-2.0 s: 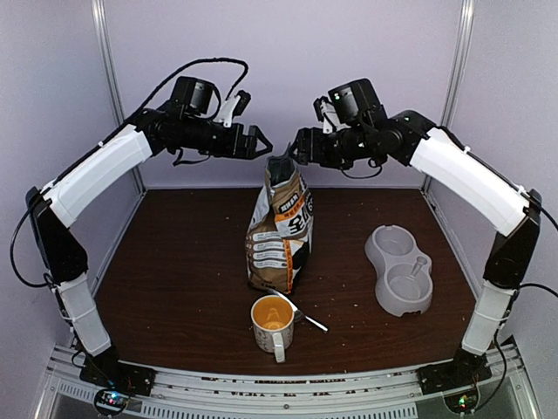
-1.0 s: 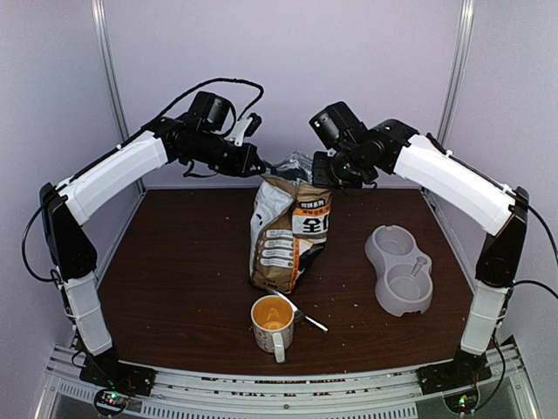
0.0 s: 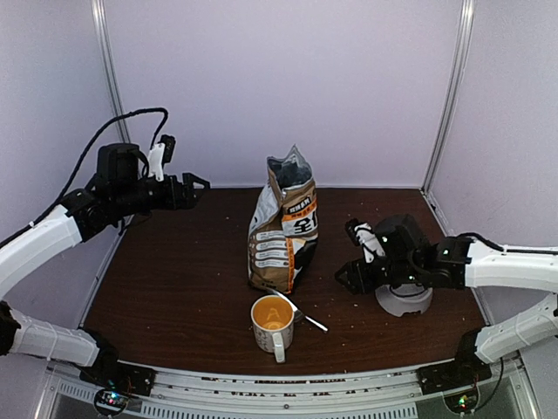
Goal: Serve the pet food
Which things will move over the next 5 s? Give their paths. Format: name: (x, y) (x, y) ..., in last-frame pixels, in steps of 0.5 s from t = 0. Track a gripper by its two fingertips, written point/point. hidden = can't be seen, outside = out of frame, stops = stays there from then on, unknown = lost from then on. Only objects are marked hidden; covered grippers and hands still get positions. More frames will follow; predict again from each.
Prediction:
metal scoop: (291, 307) (291, 307) (291, 307) (294, 301) (319, 252) (301, 228) (281, 224) (278, 225) (275, 218) (268, 196) (267, 192)
robot's left gripper: (183, 186)/(210, 186) (174, 194)/(200, 191) (175, 198)/(201, 195) (169, 193)/(195, 189) (185, 180)/(210, 177) (237, 199)/(258, 193) (252, 221)/(265, 215) (261, 220)/(262, 219) (257, 224)/(258, 223) (239, 193)/(240, 193) (239, 191)/(239, 191)
robot's right gripper: (336, 277)/(352, 269) (312, 318)/(322, 309) (312, 327)/(316, 323) (313, 327)/(315, 324) (343, 278)/(346, 275) (334, 253)/(337, 248) (320, 247)/(322, 242) (318, 244)/(320, 239) (313, 248)/(325, 226) (322, 210)/(352, 191) (304, 193)/(318, 192)

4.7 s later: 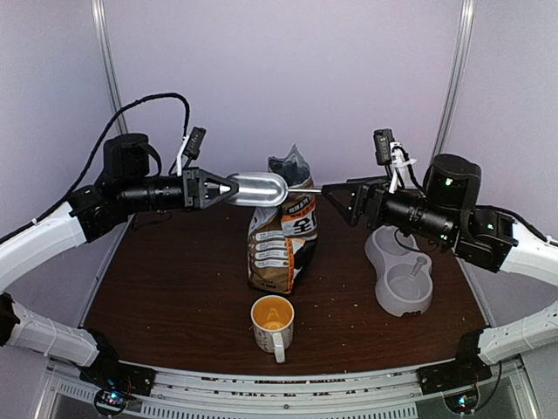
brown and white pet food bag: (283, 225) (283, 225) (283, 225) (283, 225) (283, 225) (283, 226) (281, 225) (267, 220) (262, 226) (269, 239) (280, 254)
metal scoop: (266, 189) (268, 193) (269, 196) (271, 197) (306, 186) (350, 174) (341, 173) (341, 166) (322, 182) (303, 215) hidden
robot's left gripper: (237, 188)/(238, 188) (239, 191)/(240, 191) (242, 193)/(242, 193) (243, 194)/(244, 194) (238, 159)/(257, 157) (258, 177)/(286, 177) (265, 178)/(266, 178) (250, 165)/(250, 165) (264, 177)/(265, 177) (274, 194)/(275, 195) (303, 238)/(303, 239)
robot's right gripper: (322, 191)/(345, 185) (300, 193)/(309, 193) (295, 196)/(301, 196) (294, 199)/(295, 198) (347, 175)/(350, 174) (366, 181)/(370, 180) (355, 179)/(358, 178) (356, 166)/(359, 165) (341, 174)/(344, 173) (315, 219)/(318, 217) (325, 254)/(328, 254)

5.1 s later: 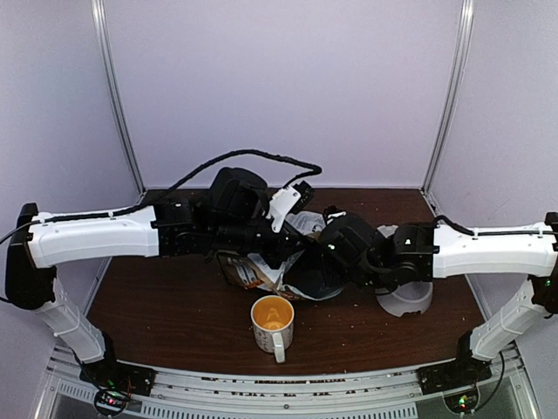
brown and white pet food bag: (282, 258) (284, 255) (283, 252) (279, 245) (273, 238) (271, 235) (268, 233) stops
metal scoop: hidden hidden hidden hidden (305, 235) (314, 231) (329, 220) (347, 206) (378, 202) (407, 230) (418, 247)
robot's left gripper: (306, 242)/(306, 242) (321, 238)/(321, 239) (325, 242)/(325, 242) (316, 235)/(317, 235) (297, 215)/(298, 215) (288, 207)/(289, 207) (284, 199)/(284, 199) (278, 193)/(278, 193) stops
robot's right gripper: (328, 259)/(331, 258) (329, 255)/(333, 255) (307, 263)/(310, 263) (299, 260)/(301, 261) (322, 230)/(323, 232) (334, 234)/(335, 236) (349, 225)/(349, 227) (368, 213)/(368, 215) (390, 204)/(389, 207) (421, 239)/(421, 241) (426, 251)/(427, 254)

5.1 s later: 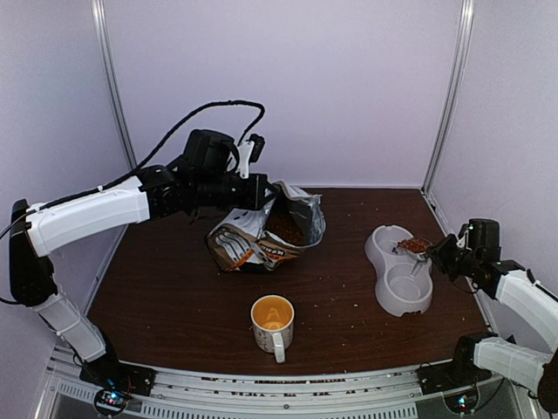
metal scoop: (418, 249) (419, 244) (416, 238) (400, 212) (333, 219) hidden hidden hidden hidden (284, 227) (294, 227)
robot's left gripper: (276, 192)/(276, 192) (276, 193)/(276, 193) (276, 194)/(276, 194) (275, 194)/(275, 194) (276, 194)/(276, 194) (302, 214)/(303, 214) (316, 221)/(316, 221) (316, 219)/(316, 219) (301, 216)/(301, 216) (289, 208)/(289, 208) (274, 199)/(275, 199)
robot's right gripper: (428, 249)/(429, 252) (432, 244)/(434, 247) (424, 233)/(426, 235) (417, 217)/(420, 218) (354, 212)/(356, 212) (320, 247)/(323, 246) (293, 244)/(296, 244) (282, 240)/(284, 240) (277, 234)/(279, 235) (294, 226)/(295, 228) (311, 222)/(312, 225)

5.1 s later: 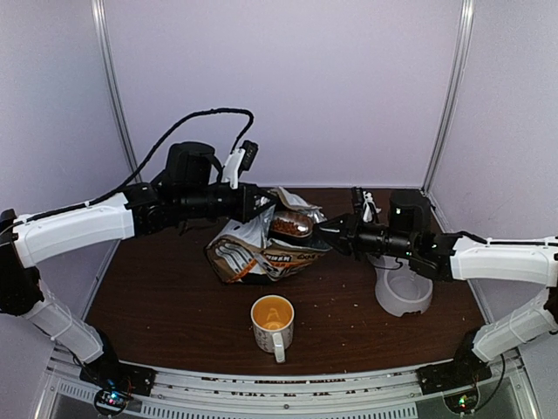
metal scoop: (296, 227) (310, 218) (330, 201) (387, 209) (409, 232) (419, 239) (425, 234) (408, 224) (342, 214) (310, 234) hidden
robot's left gripper: (273, 199)/(274, 199) (264, 192)/(264, 192) (261, 190)/(261, 190) (261, 190)/(261, 190) (261, 190)/(261, 190) (261, 191)/(261, 191) (262, 192)/(262, 192) (264, 193)/(264, 193) (268, 198)/(269, 198) (291, 215)/(291, 215) (312, 235)/(313, 235)
robot's right gripper: (315, 227)/(316, 230) (332, 222)/(333, 225) (353, 209)/(353, 211) (404, 219)/(404, 221) (422, 250)/(423, 252) (430, 242)/(432, 244) (437, 230)/(440, 232) (427, 220)/(429, 221) (360, 212)/(361, 211) (317, 247)/(320, 246) (291, 257)/(294, 257)

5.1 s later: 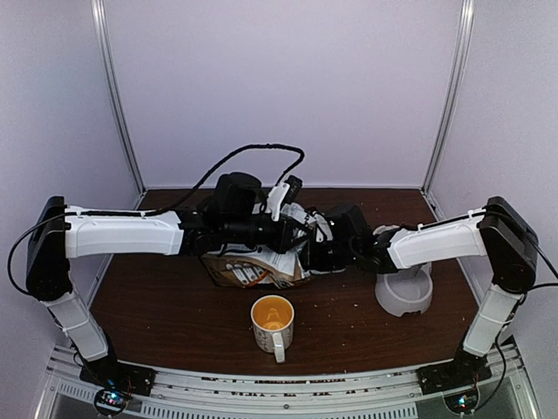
brown and white pet food bag: (269, 248) (268, 248) (269, 246) (264, 243) (261, 241) stops
metal scoop: hidden hidden (296, 227) (303, 229) (318, 221) (352, 205) (398, 221) (421, 253) (426, 269) (431, 274) (439, 278)
robot's left gripper: (312, 235)/(313, 235) (311, 229)/(311, 229) (284, 211)/(285, 211) (271, 205)/(272, 205) (263, 200)/(264, 200) (258, 199)/(258, 199) (257, 199)/(257, 199) (253, 199)/(254, 199) stops
robot's right gripper: (289, 256)/(291, 257) (282, 250)/(284, 251) (310, 225)/(311, 227) (322, 232)/(323, 233) (341, 226)/(341, 228) (375, 211)/(375, 213) (419, 225)/(419, 227) (431, 261)/(430, 263) (436, 278)/(436, 281) (442, 280)/(443, 282) (454, 278)/(456, 280)

